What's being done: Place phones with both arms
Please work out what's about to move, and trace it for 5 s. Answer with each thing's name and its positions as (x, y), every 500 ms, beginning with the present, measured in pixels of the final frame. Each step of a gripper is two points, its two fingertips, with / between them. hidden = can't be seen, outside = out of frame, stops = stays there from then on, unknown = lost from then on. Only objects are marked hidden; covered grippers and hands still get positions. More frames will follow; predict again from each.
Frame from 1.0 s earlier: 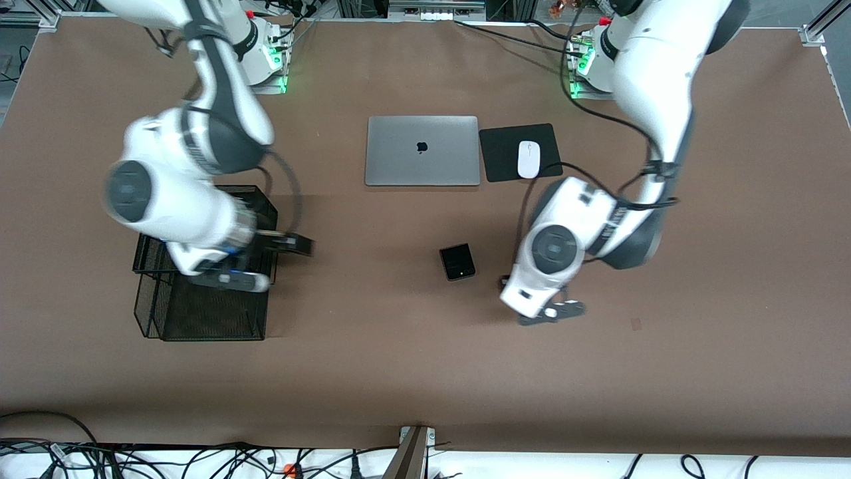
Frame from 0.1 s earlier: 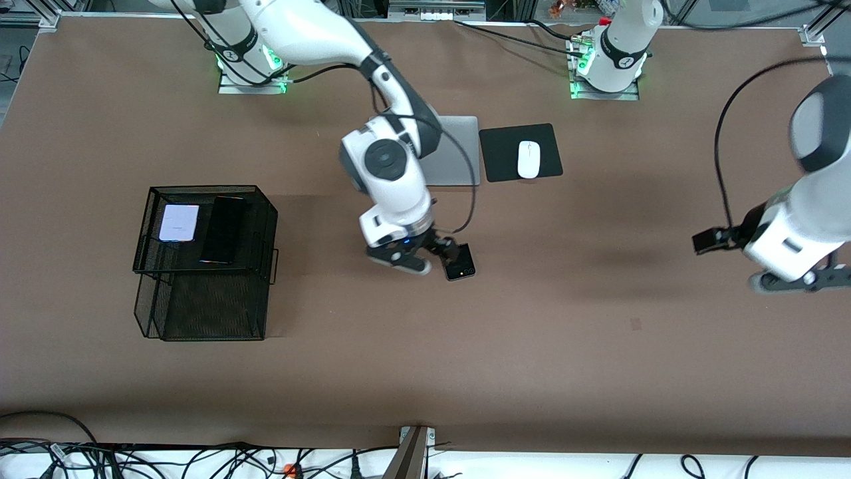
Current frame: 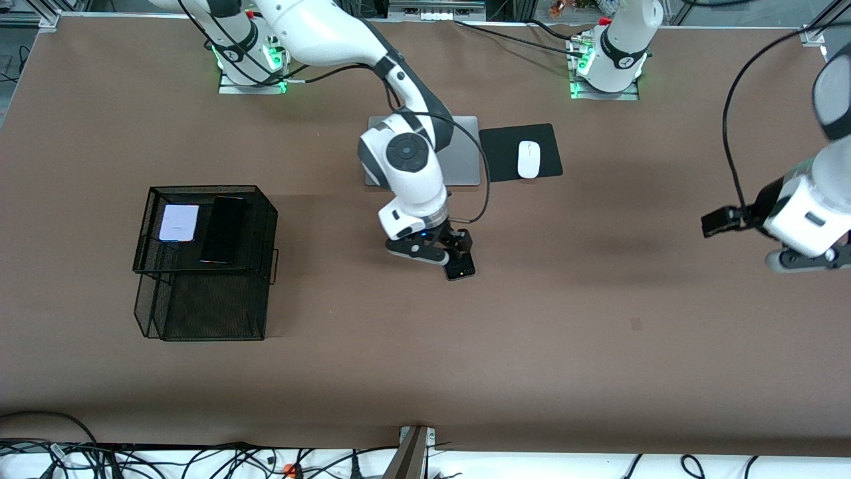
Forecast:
small black folded phone: (457, 262) (457, 262) (457, 262) (457, 262) (457, 262) (457, 262) (457, 262) (451, 267) (413, 284) (320, 286) (231, 284)
robot's left gripper: (705, 233)/(758, 228) (722, 196)/(778, 192) (742, 174)/(798, 173) (732, 166)/(787, 166) stops
robot's right gripper: (422, 247)/(457, 255) (427, 258)/(462, 263) (435, 267)/(470, 259) (440, 273)/(472, 259) (443, 277)/(474, 262) (443, 277)/(474, 262) (444, 277)/(474, 261) (447, 278)/(472, 265) (405, 294)/(434, 285) (298, 304)/(334, 297) (189, 297)/(225, 290)

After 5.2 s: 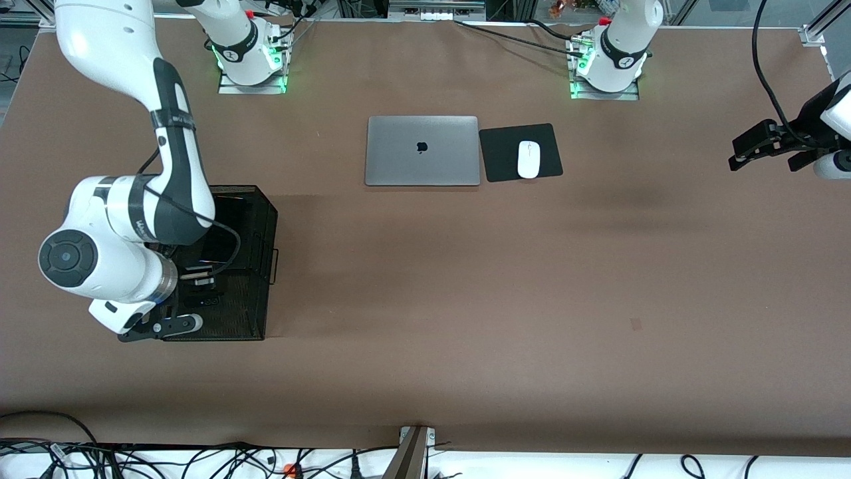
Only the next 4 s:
robot's right gripper: (183, 297)/(218, 291) (182, 298)/(214, 296) (182, 297)/(212, 297) (184, 295)/(214, 296) (181, 290)/(216, 291) (128, 228)/(167, 230) (76, 168)/(121, 171) (67, 159)/(114, 164) (59, 166)/(108, 171)

